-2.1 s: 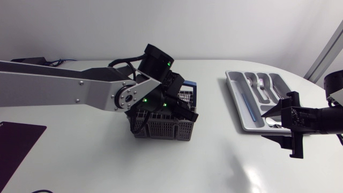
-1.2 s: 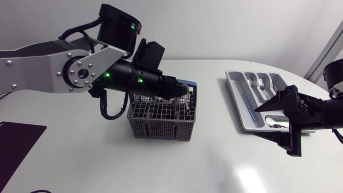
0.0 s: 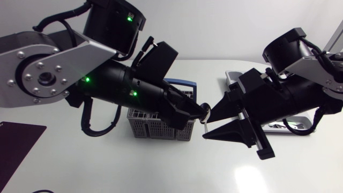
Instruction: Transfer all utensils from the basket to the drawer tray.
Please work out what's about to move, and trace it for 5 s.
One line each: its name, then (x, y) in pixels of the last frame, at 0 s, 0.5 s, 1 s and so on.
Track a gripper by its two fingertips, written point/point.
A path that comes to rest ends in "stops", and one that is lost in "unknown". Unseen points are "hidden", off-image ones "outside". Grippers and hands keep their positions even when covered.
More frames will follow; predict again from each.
small metal spoon: (206, 120) (205, 124) (219, 125) (258, 119) (290, 117) (287, 121) stops
robot's left gripper: (207, 115)/(208, 115) (205, 118)/(205, 118) (196, 102)/(211, 114) (169, 84)/(186, 93) (163, 87)/(180, 96) (160, 92)/(177, 101) (155, 98)/(171, 109) (145, 105)/(160, 116) (137, 106)/(150, 119) stops
robot's right gripper: (202, 139)/(200, 124) (200, 134)/(199, 133) (205, 133)/(205, 133) (247, 119)/(247, 119) (286, 121)/(286, 121) (290, 124)/(292, 118) (280, 126)/(286, 109) (223, 124)/(232, 107) (179, 112)/(193, 102) (169, 106)/(182, 100) (171, 104)/(179, 101)

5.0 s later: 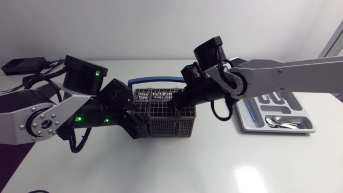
small metal spoon: (176, 108) (176, 107) (177, 106) (177, 101) (180, 95) (221, 96) (275, 107) (282, 117) (282, 122) stops
robot's left gripper: (137, 106)/(150, 119) (137, 110)/(150, 123) (138, 112)/(150, 125) (139, 114)/(152, 127) (138, 113)/(151, 127) (136, 112)/(149, 126) (136, 113)/(149, 127) (134, 114)/(147, 128) (126, 114)/(140, 128) (113, 111)/(127, 123) (118, 111)/(132, 121)
robot's right gripper: (171, 104)/(179, 101) (173, 106)/(174, 105) (174, 103)/(174, 103) (175, 94)/(175, 94) (176, 91)/(176, 91) (217, 99)/(217, 99) (274, 105)/(274, 105) (288, 117)/(288, 117) (284, 126)/(295, 115) (257, 114)/(273, 98) (210, 124)/(225, 109)

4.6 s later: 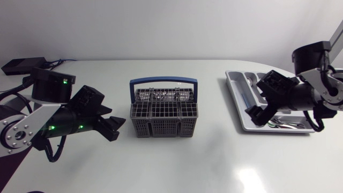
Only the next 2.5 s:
robot's left gripper: (112, 110)/(127, 121) (119, 111)/(132, 121) (120, 112)/(134, 122) (112, 105)/(127, 116) (88, 94)/(110, 107) (73, 99)/(98, 113)
robot's right gripper: (245, 114)/(262, 97) (205, 123)/(220, 108) (196, 122)/(212, 107) (211, 115)/(229, 99) (240, 103)/(264, 88) (265, 98)/(297, 87)

